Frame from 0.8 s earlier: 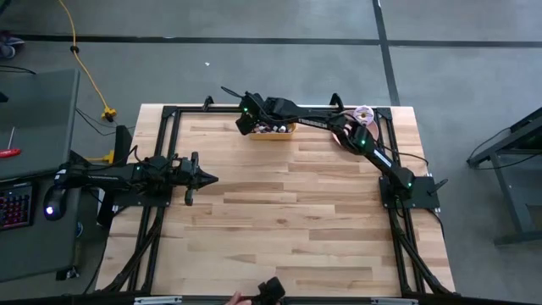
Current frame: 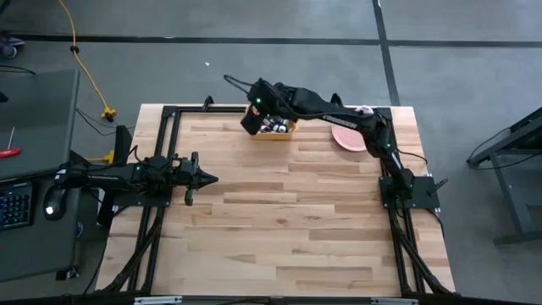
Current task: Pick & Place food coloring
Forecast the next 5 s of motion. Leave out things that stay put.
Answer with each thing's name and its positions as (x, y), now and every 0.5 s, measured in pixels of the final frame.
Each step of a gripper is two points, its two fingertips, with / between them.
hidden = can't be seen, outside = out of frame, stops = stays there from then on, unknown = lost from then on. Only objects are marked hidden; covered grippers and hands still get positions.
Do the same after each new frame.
right gripper: (260, 123)/(253, 114) (260, 134)/(257, 130) (277, 141)/(277, 139) (297, 155)/(297, 154) (321, 164)/(321, 162) (346, 171)/(346, 169) (342, 173)/(342, 172) stops

